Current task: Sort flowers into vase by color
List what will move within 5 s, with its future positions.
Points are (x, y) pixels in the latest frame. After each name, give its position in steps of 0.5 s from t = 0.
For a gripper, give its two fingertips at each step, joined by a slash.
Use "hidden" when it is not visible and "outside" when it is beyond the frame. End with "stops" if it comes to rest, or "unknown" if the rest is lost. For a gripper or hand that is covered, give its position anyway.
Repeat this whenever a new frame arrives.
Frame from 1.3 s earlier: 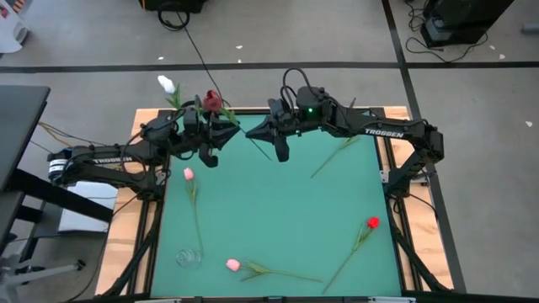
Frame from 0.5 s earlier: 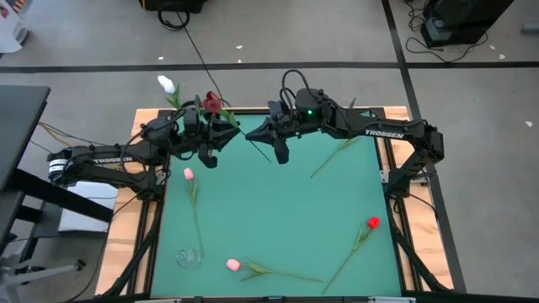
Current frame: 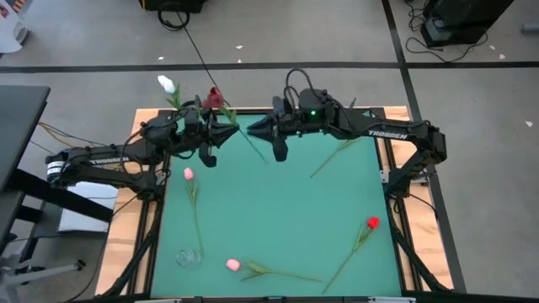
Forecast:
dark red tulip: (233, 123) (213, 112) (193, 101) (178, 92) (183, 94) (189, 106) (194, 112) stops
robot's left gripper: (238, 126)/(238, 126) (207, 117)/(207, 117) (182, 108)/(182, 108) (175, 97)/(175, 97) (184, 100)/(184, 100) (176, 101)/(185, 103) (160, 97)/(172, 102) (181, 116)/(189, 124) (192, 139)/(197, 147) (196, 145)/(199, 155) (197, 149)/(199, 158)
robot's right gripper: (248, 132)/(248, 128) (282, 100)/(284, 95) (288, 102)/(290, 97) (288, 101)/(290, 95) (288, 101)/(290, 95) (288, 100)/(291, 94) (291, 92)/(294, 87) (306, 103)/(310, 101) (321, 157)/(326, 156) (324, 213)/(329, 214) (354, 238)/(359, 238)

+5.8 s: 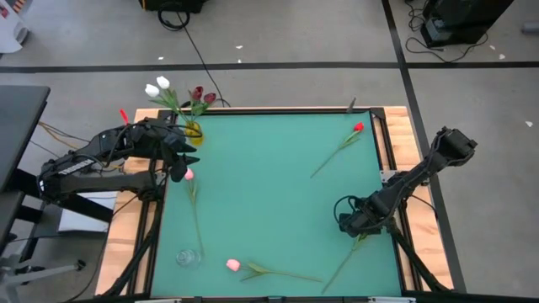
bright red tulip: (353, 252) (344, 248) (313, 221) (285, 180) (274, 168) (272, 171) (262, 164) (236, 151) (212, 157) (204, 167) (189, 194)
robot's left gripper: (196, 151)/(198, 160) (195, 151)/(199, 159) (206, 139)/(210, 146) (231, 158)/(232, 166) (258, 161)/(259, 170) (271, 166)/(272, 174) (270, 165)/(270, 166) (234, 146)/(234, 146) (214, 156)/(214, 156) (212, 157)/(212, 158) (192, 204)/(192, 204)
robot's right gripper: (362, 235)/(368, 236) (360, 233)/(361, 233) (314, 198)/(314, 198) (285, 161)/(285, 161) (272, 153)/(272, 153) (271, 156)/(271, 155) (274, 158)/(275, 152) (317, 138)/(320, 129) (344, 147)/(345, 141) stops

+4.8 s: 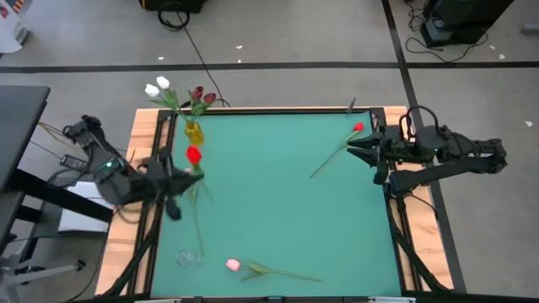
bright red tulip: (199, 173) (173, 226) (156, 237) (160, 242) (170, 243) (184, 243) stops
robot's left gripper: (204, 174)/(204, 174) (172, 233)/(172, 234) (161, 239)/(161, 239) (164, 243)/(164, 243) (174, 242)/(172, 246) (178, 239)/(170, 254) (172, 216)/(165, 229) (179, 151)/(181, 153) (198, 172)/(198, 173) (194, 185)/(195, 185) (189, 190)/(194, 190)

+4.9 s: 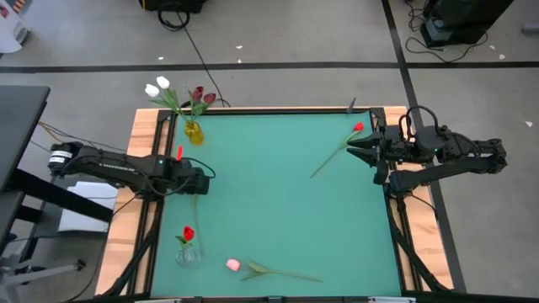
pink tulip: (195, 208) (195, 208) (195, 206) (196, 202) (186, 170) (169, 194) (156, 220) (157, 237) (164, 243) (169, 246) (174, 248)
robot's left gripper: (191, 190)/(193, 190) (186, 188)/(195, 188) (192, 189)/(198, 189) (201, 186)/(202, 186) (196, 161)/(196, 162) (177, 188)/(177, 188) (159, 220)/(158, 220) (155, 239)/(154, 239) (163, 242)/(157, 245) (163, 234)/(145, 243) (195, 175)/(192, 185)

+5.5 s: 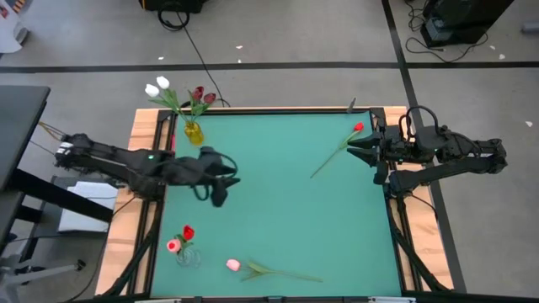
bright red tulip: (339, 149) (339, 149) (339, 149) (339, 149) (338, 149) (336, 148) (332, 144) (307, 127) (273, 125) (240, 135) (208, 145)
robot's left gripper: (235, 170)/(239, 179) (244, 162)/(249, 167) (238, 157)/(244, 162) (234, 147)/(240, 153) (229, 150)/(234, 157) (228, 147)/(233, 155) (227, 143)/(231, 151) (228, 141)/(233, 148) (219, 141)/(224, 147) (206, 147)/(208, 155) (209, 151)/(210, 160)
robot's right gripper: (346, 150)/(347, 144) (346, 148)/(347, 142) (333, 119)/(336, 118) (334, 151)/(338, 152) (335, 146)/(338, 148) (336, 150)/(339, 152) (335, 150)/(336, 150) (305, 129)/(305, 129) (273, 127)/(273, 127) (241, 154)/(241, 154) (208, 152)/(208, 152)

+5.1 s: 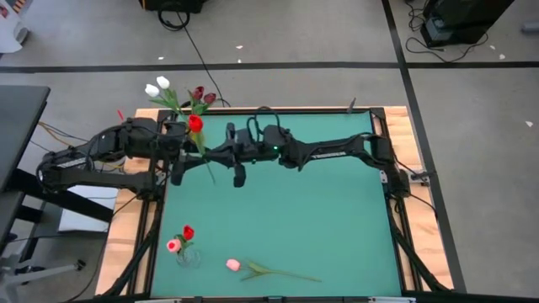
bright red tulip: (201, 147) (201, 143) (200, 138) (208, 221) (210, 224) (211, 222) (213, 219) (215, 217) (204, 185) (193, 152) (187, 133)
robot's left gripper: (210, 151)/(210, 160) (204, 155)/(203, 165) (198, 153)/(198, 162) (193, 163)/(194, 172) (189, 163)/(190, 172) (189, 163)/(190, 172) (186, 165)/(188, 173) (186, 163)/(189, 171) (184, 155)/(186, 162) (182, 136)/(183, 143) (191, 124)/(191, 134)
robot's right gripper: (203, 153)/(203, 153) (200, 147)/(200, 147) (201, 137)/(201, 137) (208, 150)/(208, 149) (228, 187)/(228, 185) (218, 215)/(218, 207) (212, 229)/(210, 221) (218, 219)/(218, 219) (214, 170)/(214, 170) (202, 141)/(202, 141) (194, 137)/(194, 137)

